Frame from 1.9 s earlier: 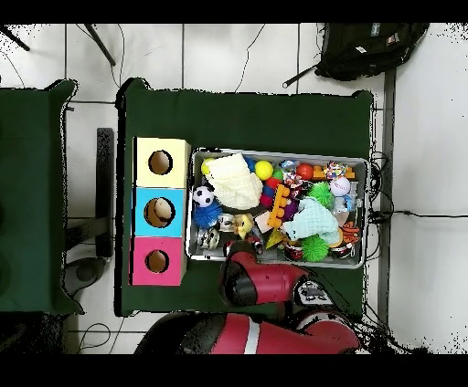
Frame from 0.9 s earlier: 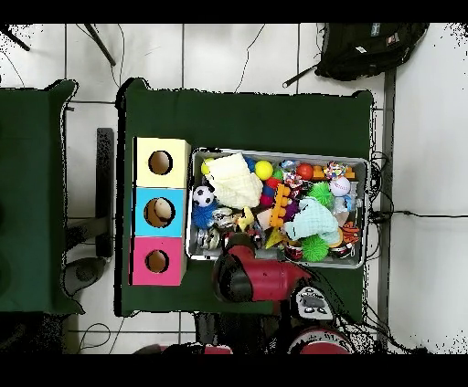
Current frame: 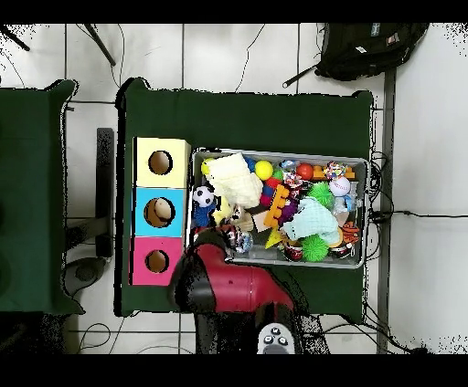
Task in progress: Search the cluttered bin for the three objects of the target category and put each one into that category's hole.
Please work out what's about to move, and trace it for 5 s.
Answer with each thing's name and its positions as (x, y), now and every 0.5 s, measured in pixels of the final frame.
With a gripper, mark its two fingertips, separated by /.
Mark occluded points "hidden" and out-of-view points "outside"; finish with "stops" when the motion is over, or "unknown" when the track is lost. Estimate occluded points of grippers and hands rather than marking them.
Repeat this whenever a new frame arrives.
yellow plush duck: (222, 210) (210, 221) (204, 234) (197, 245) (190, 252) (183, 255) (175, 257) (159, 262) (158, 264) (164, 263) (165, 263)
clear capsule with greenish toy: (229, 221) (227, 237) stops
gripper: (222, 218)/(223, 218) (210, 229)/(211, 229) (206, 241)/(207, 241) (196, 254)/(196, 254) (187, 263)/(188, 263) (182, 263)/(183, 263) (175, 264)/(176, 264) (156, 270)/(157, 270) (156, 272)/(157, 273) (163, 270)/(164, 270) (163, 270)/(163, 270)

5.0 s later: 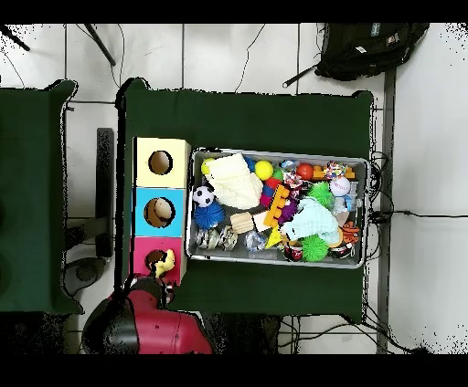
yellow plush duck: (165, 263) (162, 263) (155, 266) (154, 266) (153, 266) (154, 264) (156, 262) stops
gripper: (163, 270)/(164, 270) (161, 270)/(162, 271) (153, 273)/(154, 273) (152, 273)/(153, 273) (152, 273)/(153, 273) (145, 273)/(156, 275) (139, 274)/(155, 277) (137, 275)/(152, 278) (137, 275)/(153, 278) (152, 273)/(152, 273) (151, 271)/(151, 271)

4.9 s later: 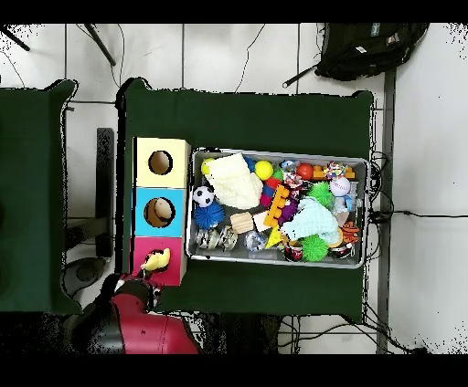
gripper: (151, 271)/(151, 271) (146, 272)/(146, 272) (140, 282)/(140, 282) (149, 276)/(149, 276) (163, 265)/(163, 265) (166, 268)/(166, 268) (168, 270)/(168, 270) (168, 270)/(168, 270) (168, 270)/(168, 270) (167, 269)/(167, 269) (159, 268)/(159, 268)

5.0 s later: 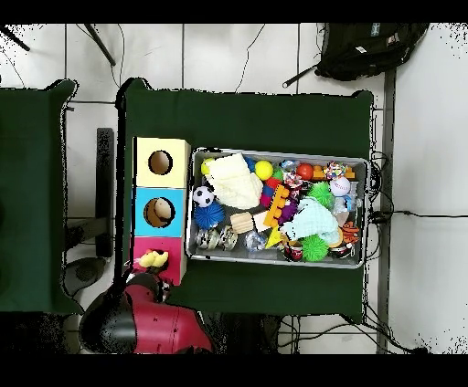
gripper: (159, 268)/(159, 268) (156, 268)/(156, 268) (158, 265)/(158, 265) (157, 265)/(157, 265) (159, 261)/(159, 261) (158, 253)/(158, 253) (157, 250)/(157, 250) (160, 252)/(160, 252) (162, 256)/(162, 256) (163, 257)/(163, 257) (159, 257)/(159, 257)

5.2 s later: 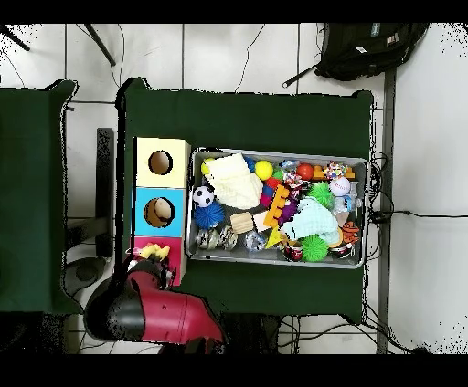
gripper: (159, 256)/(159, 256) (162, 253)/(162, 253) (163, 254)/(163, 254) (163, 254)/(163, 254) (163, 256)/(163, 256) (163, 260)/(163, 260) (165, 263)/(165, 263) (166, 262)/(166, 262) (165, 263)/(165, 263) (163, 263)/(163, 263) (161, 269)/(161, 269)

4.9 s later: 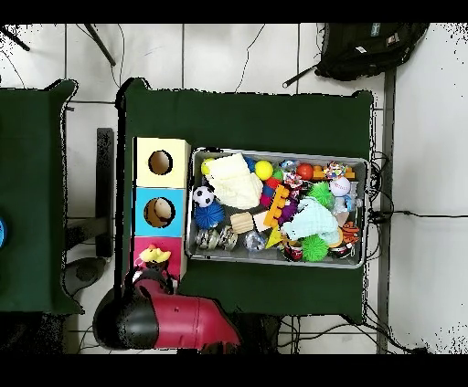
gripper: (162, 268)/(162, 268) (159, 273)/(159, 273) (160, 275)/(160, 275) (165, 268)/(165, 268) (164, 252)/(164, 252) (159, 249)/(159, 249) (155, 240)/(155, 240) stops

